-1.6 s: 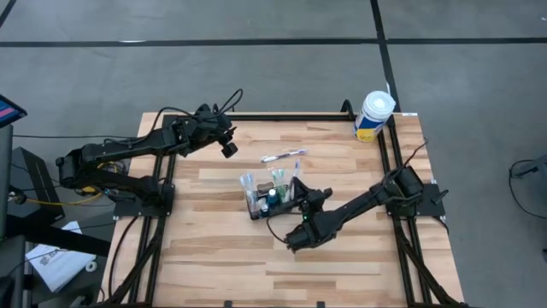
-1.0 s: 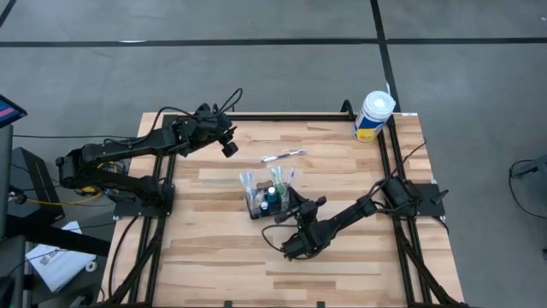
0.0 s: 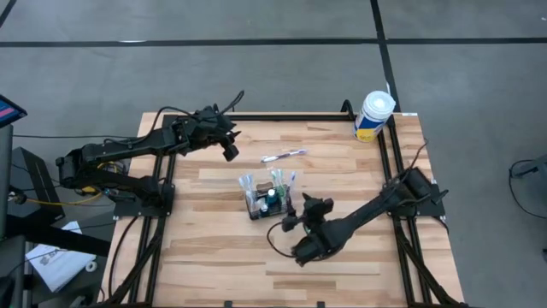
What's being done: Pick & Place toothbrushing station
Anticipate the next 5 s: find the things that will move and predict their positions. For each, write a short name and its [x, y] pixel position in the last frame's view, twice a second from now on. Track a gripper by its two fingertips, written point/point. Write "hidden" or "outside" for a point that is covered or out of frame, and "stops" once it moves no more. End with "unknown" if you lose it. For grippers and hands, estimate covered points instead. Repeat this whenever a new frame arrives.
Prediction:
white and purple toothbrush: [284, 156] [284, 156] [284, 156] [284, 156] [284, 156] [284, 156] [291, 154] [289, 115] [287, 77] [285, 52] [301, 71]
robot's left gripper: [236, 125]/[240, 131] [249, 137]/[251, 139] [265, 134]/[268, 138] [261, 153]/[263, 160] [262, 152]/[264, 159] [266, 155]/[268, 162] [270, 158]/[272, 164] [273, 156]/[273, 157] [281, 114]/[281, 114] [273, 83]/[273, 83] [281, 98]/[281, 98]
robot's right gripper: [286, 199]/[301, 193] [315, 138]/[330, 133] [323, 93]/[335, 84] [308, 91]/[319, 83] [308, 85]/[317, 77] [308, 87]/[316, 78] [307, 88]/[314, 78] [308, 84]/[315, 74] [311, 77]/[319, 66] [316, 63]/[322, 53] [300, 58]/[303, 48]

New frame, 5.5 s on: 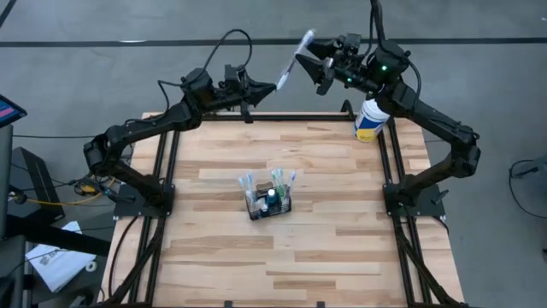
white and purple toothbrush: [294, 61] [293, 61] [291, 62] [293, 68] [293, 67] [304, 65] [313, 79] [313, 146] [305, 179] [293, 187] [282, 194]
robot's left gripper: [276, 87]/[276, 87] [273, 86]/[273, 86] [276, 93]/[276, 93] [278, 98]/[278, 98] [278, 98]/[278, 98] [277, 98]/[277, 98] [265, 74]/[267, 82] [264, 75]/[266, 81] [277, 95]/[279, 100] [280, 109]/[281, 115] [279, 109]/[280, 115]
robot's right gripper: [295, 56]/[301, 44] [298, 51]/[304, 40] [298, 51]/[303, 41] [298, 52]/[302, 42] [298, 52]/[300, 47] [298, 53]/[298, 53] [320, 63]/[320, 63] [315, 140]/[315, 140] [308, 173]/[308, 173] [281, 192]/[281, 192] [282, 185]/[282, 185]

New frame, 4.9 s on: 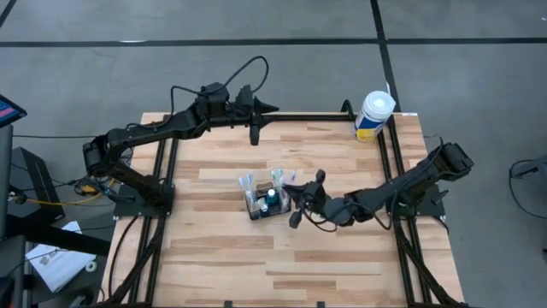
white and purple toothbrush: [283, 194] [281, 194] [279, 194] [283, 198] [273, 203] [277, 203] stops
robot's left gripper: [279, 109]/[280, 115] [277, 106]/[278, 112] [277, 105]/[278, 111] [277, 105]/[278, 111] [276, 105]/[278, 112] [275, 105]/[278, 116] [271, 98]/[274, 108] [220, 77]/[220, 87] [173, 83]/[170, 94] [145, 126]/[139, 142] [111, 152]/[108, 166]
robot's right gripper: [282, 187]/[282, 187] [280, 181]/[280, 181] [279, 186]/[279, 186] [291, 193]/[291, 193] [280, 199]/[280, 198] [280, 204]/[283, 189] [291, 182]/[292, 165] [316, 139]/[320, 120] [351, 126]/[353, 109] [371, 134]/[375, 118] [420, 135]/[419, 117]

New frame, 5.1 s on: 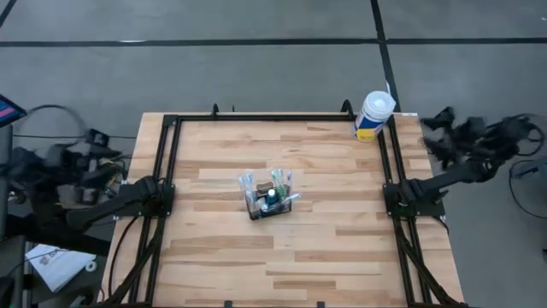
robot's left gripper: [122, 151]/[120, 165] [174, 147]/[172, 158] [204, 162]/[200, 171] [211, 176]/[208, 185] stops
robot's right gripper: [421, 139]/[419, 121] [401, 152]/[399, 135] [356, 168]/[357, 154] [344, 180]/[346, 165] [342, 182]/[344, 168] [342, 187]/[342, 173] stops

